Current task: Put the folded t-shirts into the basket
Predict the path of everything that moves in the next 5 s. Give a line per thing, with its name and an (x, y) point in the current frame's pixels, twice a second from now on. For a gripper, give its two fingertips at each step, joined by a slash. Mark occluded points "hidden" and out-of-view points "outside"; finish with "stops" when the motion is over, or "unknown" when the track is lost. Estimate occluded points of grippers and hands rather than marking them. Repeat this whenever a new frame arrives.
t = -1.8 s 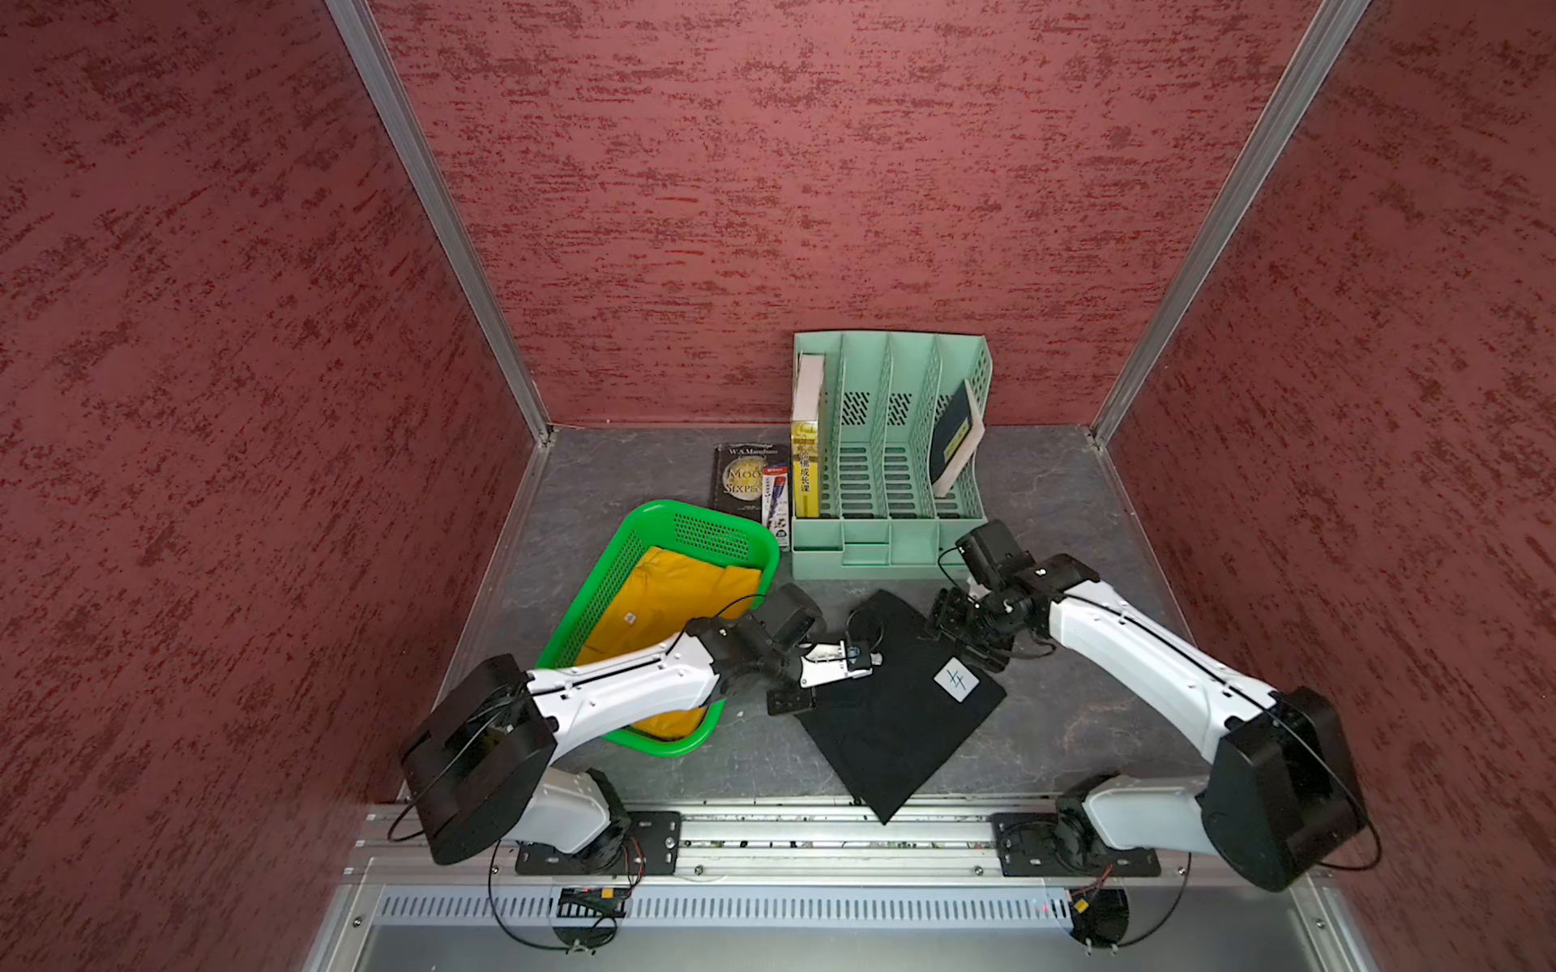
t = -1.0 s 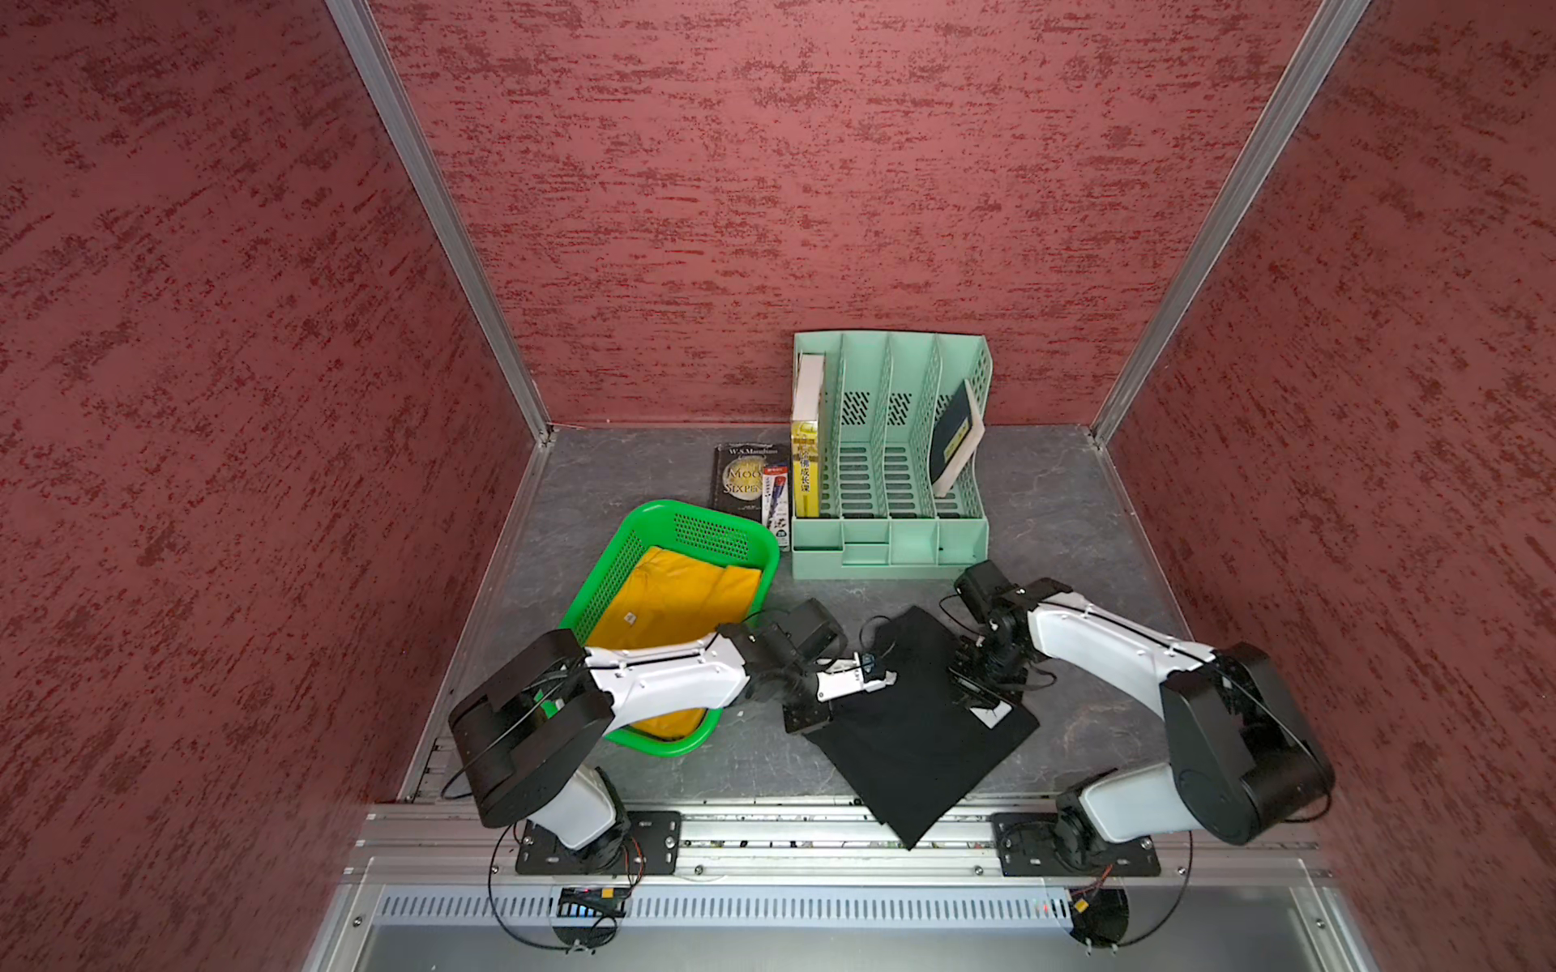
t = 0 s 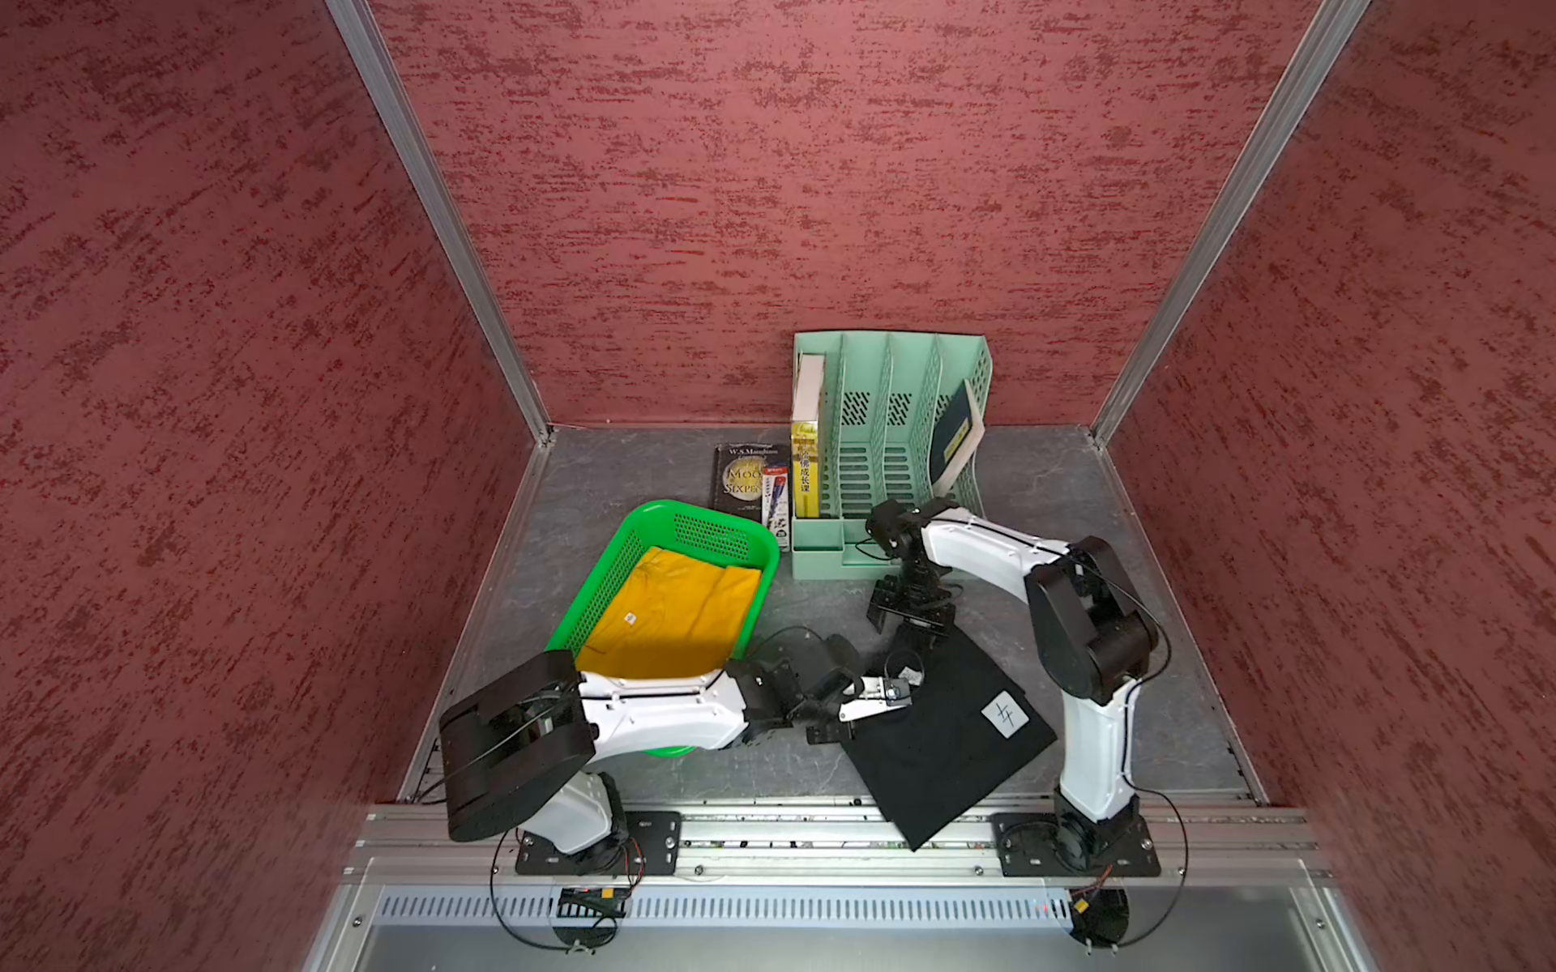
black folded t-shirt: (941, 731) (943, 731) (931, 719) (866, 677) (785, 644) (749, 622) (732, 631) (706, 636) (688, 639) (681, 639) (674, 630)
robot's left gripper: (862, 696)/(863, 700) (868, 696)/(869, 701) (864, 690)/(864, 695) (817, 662)/(818, 666) (752, 647)/(753, 651) (700, 618)/(702, 622) (649, 627)/(652, 630) (619, 650)/(622, 652) (609, 652)/(611, 654) (597, 645)/(600, 648) (572, 609)/(601, 632)
robot's right gripper: (883, 633)/(930, 646) (906, 644)/(921, 646) (912, 628)/(915, 629) (881, 576)/(884, 577) (795, 541)/(798, 542) (720, 518)/(723, 518) (690, 541)/(692, 542) (664, 552)/(667, 553) (660, 559)/(662, 560) (648, 547)/(659, 553) (660, 530)/(688, 534)

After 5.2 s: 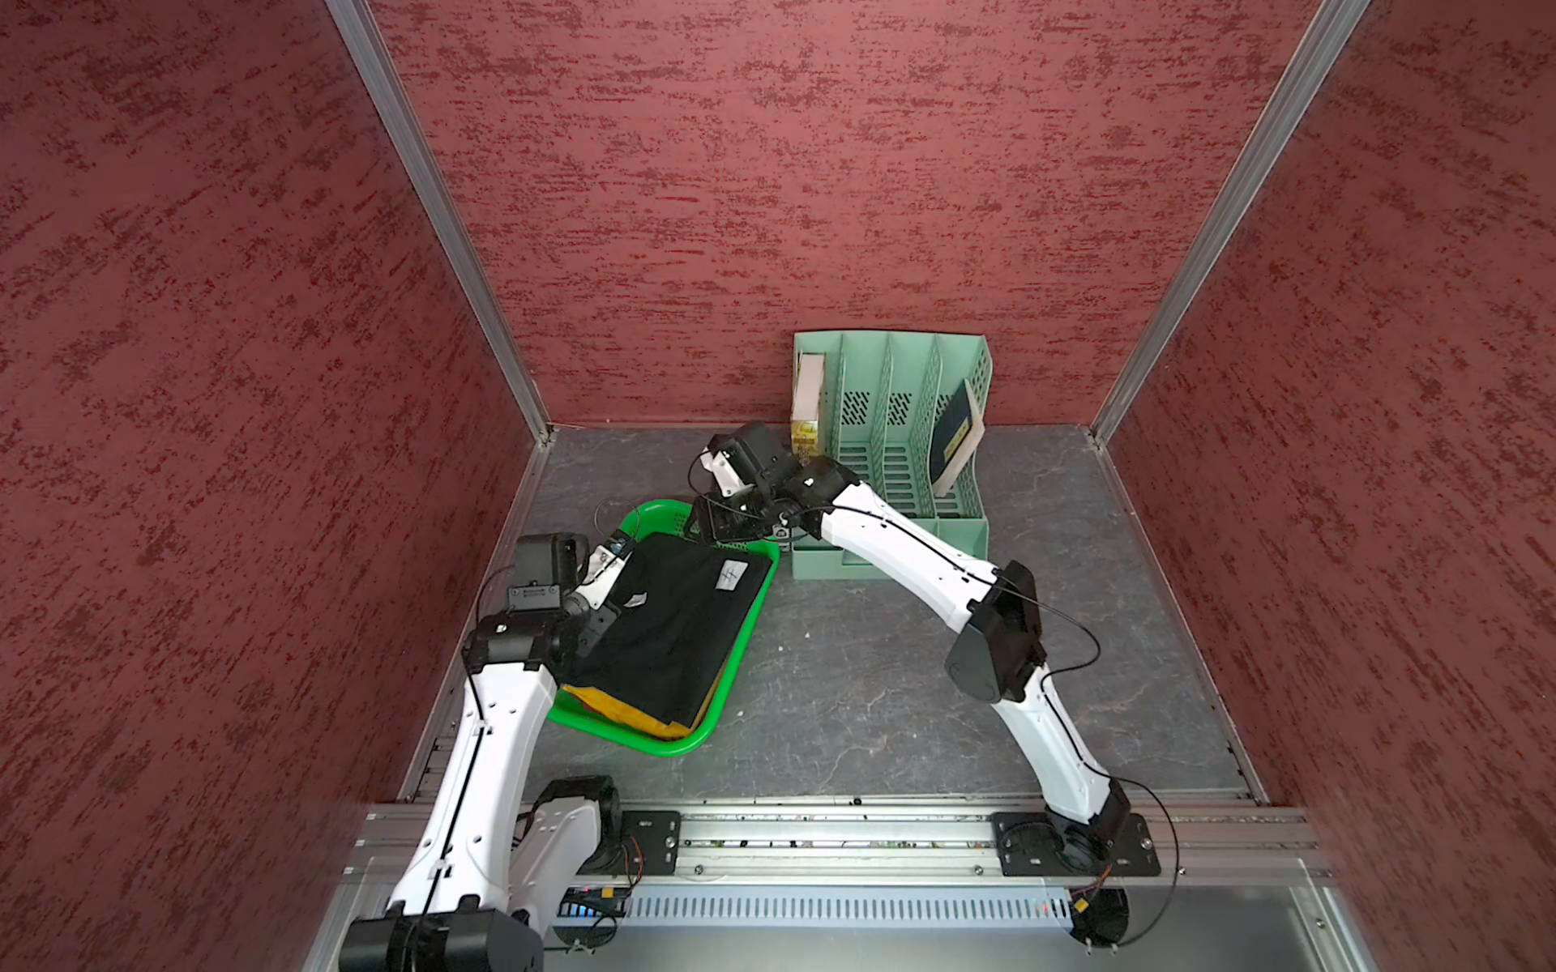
black folded t-shirt: (671, 625) (671, 632) (668, 628) (659, 625) (669, 636) (733, 669) (817, 676) (858, 678) stops
green plastic basket: (659, 625) (659, 625) (663, 624) (659, 622) (672, 632) (742, 668) (819, 680) (858, 678) stops
yellow folded t-shirt: (661, 639) (661, 639) (662, 638) (655, 637) (668, 645) (731, 678) (810, 685) (848, 683) stops
robot's left gripper: (564, 589)/(598, 613) (634, 604)/(659, 629) (625, 619)/(648, 638) (612, 599)/(641, 618) (569, 568)/(604, 577) (567, 568)/(602, 574) (595, 576)/(631, 584) (632, 568)/(673, 579) (634, 558)/(689, 567) (622, 544)/(676, 549) (619, 543)/(674, 546)
robot's right gripper: (688, 530)/(715, 528) (735, 567)/(751, 565) (726, 566)/(741, 562) (719, 584)/(734, 571) (723, 630)/(735, 619) (782, 692)/(801, 689) (873, 692)/(895, 705) (913, 644)/(959, 667) (954, 575)/(1019, 574) (990, 561)/(1050, 562) (982, 538)/(1039, 537)

